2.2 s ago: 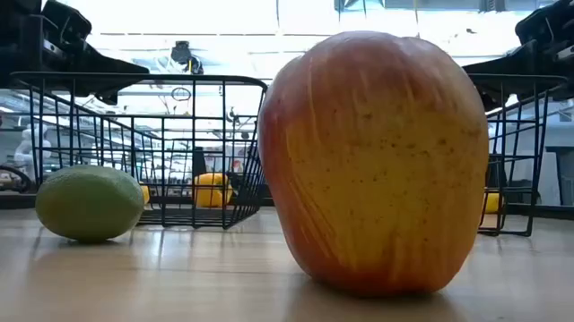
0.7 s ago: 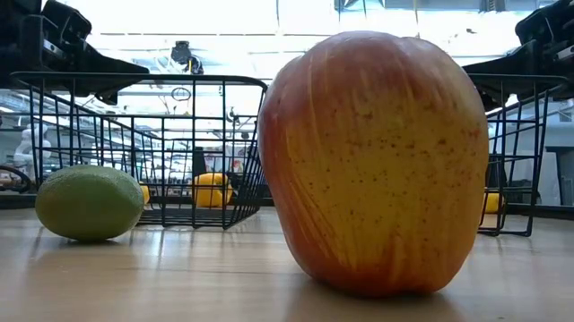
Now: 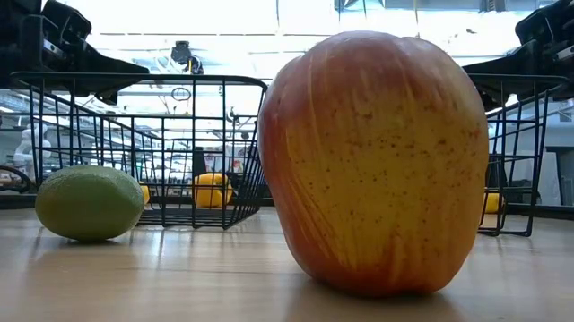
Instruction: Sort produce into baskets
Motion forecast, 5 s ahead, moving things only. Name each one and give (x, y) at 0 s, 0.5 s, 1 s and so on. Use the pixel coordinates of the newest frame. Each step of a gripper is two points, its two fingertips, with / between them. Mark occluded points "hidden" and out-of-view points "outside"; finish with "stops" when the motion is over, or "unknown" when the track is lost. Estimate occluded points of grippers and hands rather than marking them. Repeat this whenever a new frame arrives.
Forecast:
robot's left gripper: (148, 74)/(147, 73) (148, 74)/(147, 73) (148, 74)/(147, 73) (148, 74)/(147, 73) (148, 74)/(147, 73) (150, 75)/(149, 74) (150, 72)/(149, 71) (150, 8)/(150, 8) outside (183, 3)/(183, 1) (200, 1)/outside
robot's right gripper: (458, 73)/(458, 73) (458, 73)/(458, 73) (458, 73)/(458, 73) (458, 74)/(458, 74) (458, 73)/(458, 73) (458, 73)/(458, 73) (458, 74)/(458, 74) (458, 73)/(458, 73) (456, 63)/(456, 63) (451, 15)/(451, 15) (421, 2)/(421, 2)

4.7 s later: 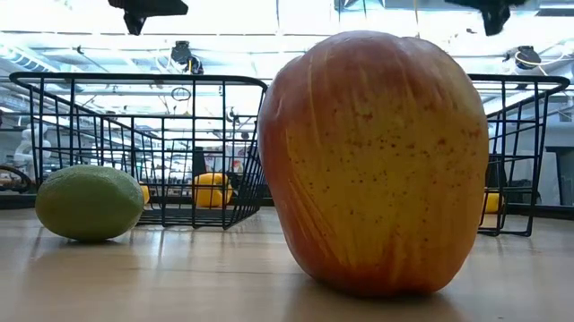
robot's left gripper: (189, 13)/(189, 11) (201, 3)/(201, 1) (179, 57)/(181, 57) (163, 89)/(166, 89) (146, 127)/(161, 131) (146, 151)/(162, 157) (134, 165)/(157, 177) (126, 181)/(149, 195) (126, 187)/(150, 200) (129, 190)/(148, 199) (126, 190)/(143, 199)
robot's right gripper: outside (415, 32)/(415, 32) (415, 56)/(415, 59) (414, 38)/(414, 42) (414, 38)/(414, 42) (414, 40)/(413, 44) (408, 57)/(408, 60) stops

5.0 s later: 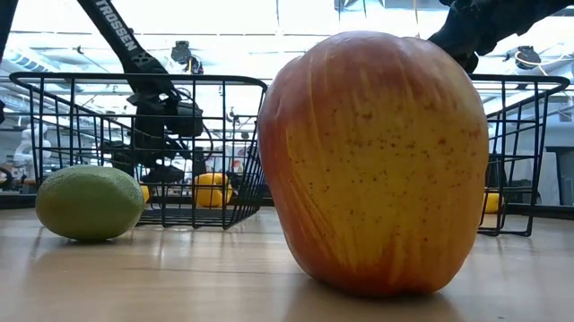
garlic bulb: hidden (172, 127) (179, 63) (176, 72) (173, 132) (176, 168) (180, 192) (180, 197) stops
robot's left gripper: (126, 190)/(143, 199) (156, 142)/(172, 147) (185, 59)/(197, 44) (183, 75)/(195, 62) (176, 139)/(187, 144) (174, 141)/(191, 153) (193, 77)/(210, 67) (196, 28)/(203, 1) (203, 20)/outside stops
robot's right gripper: (408, 61)/(407, 64) (408, 61)/(407, 64) (415, 68)/(414, 71) (398, 20)/(397, 25) (403, 27)/(402, 32) outside outside outside outside outside outside

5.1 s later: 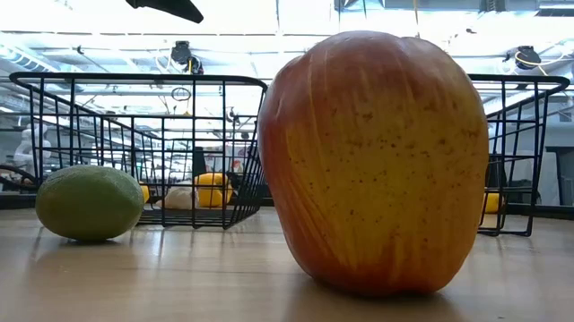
reddish sweet potato: hidden hidden hidden (361, 4) (344, 10) (336, 11) (334, 11) (330, 15) (280, 38) (243, 76) (233, 117)
robot's left gripper: (203, 20)/outside (213, 17)/outside outside outside (292, 4)/outside (304, 18)/outside (306, 15)/outside (306, 14)/(309, 3) (266, 30)/(267, 22) (191, 68)/(197, 63) (211, 114)/(220, 113)
robot's right gripper: outside outside outside (390, 10)/(387, 17) (373, 35)/(372, 39) (369, 32)/(368, 36) (368, 33)/(367, 36) (369, 32)/(367, 36) (378, 30)/(375, 40) (406, 43)/(403, 54) (415, 28)/(407, 44)

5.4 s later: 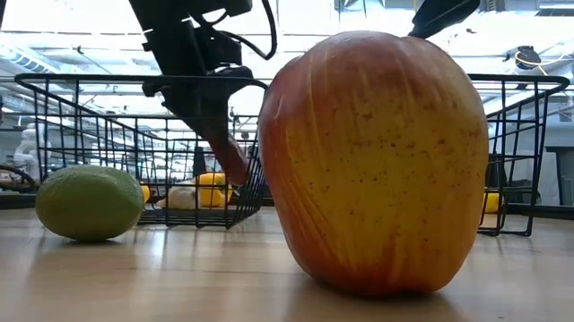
reddish sweet potato: (225, 149) (207, 176) (189, 202) stops
robot's left gripper: (209, 139)/(224, 142) (213, 133)/(237, 135) (223, 38)/(240, 29) (223, 34)/(238, 30) (227, 36)/(237, 36) (229, 38)/(239, 39) (229, 42)/(240, 44) (229, 42)/(240, 43) (229, 41)/(240, 44) (234, 37)/(246, 38) (252, 43)/(262, 38)
robot's right gripper: (416, 27)/(408, 43) (415, 25)/(407, 43) (397, 28)/(399, 34) (389, 72)/(399, 67) (402, 154)/(414, 150) (411, 196)/(420, 189) (414, 210)/(420, 206) (410, 187)/(413, 186) (407, 183)/(410, 182) (385, 141)/(387, 143) (364, 88)/(364, 93)

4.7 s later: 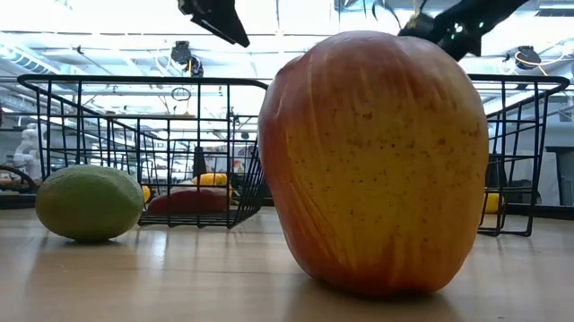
orange carrot: hidden hidden hidden hidden hidden hidden (289, 77) (254, 115) (211, 162) (177, 200) (176, 200)
black wire basket: (453, 152) (453, 152) (453, 152) (448, 153) (443, 154) stops
robot's left gripper: (236, 43)/(248, 45) (253, 42)/(263, 34) (253, 39)/(262, 30) (252, 39)/(261, 31) (252, 40)/(260, 33) (251, 40)/(260, 33) (241, 41)/(246, 35) (196, 20)/(202, 6) (193, 21)/(199, 10) (184, 39)/(190, 32) (143, 62)/(122, 30)
robot's right gripper: (377, 116)/(378, 119) (356, 83)/(356, 88) (381, 119)/(378, 122) (366, 186)/(349, 178) (365, 213)/(350, 203) (355, 190)/(348, 186) (310, 93)/(305, 95) (212, 15)/(210, 12) (198, 110)/(196, 101) (224, 99)/(220, 81) outside

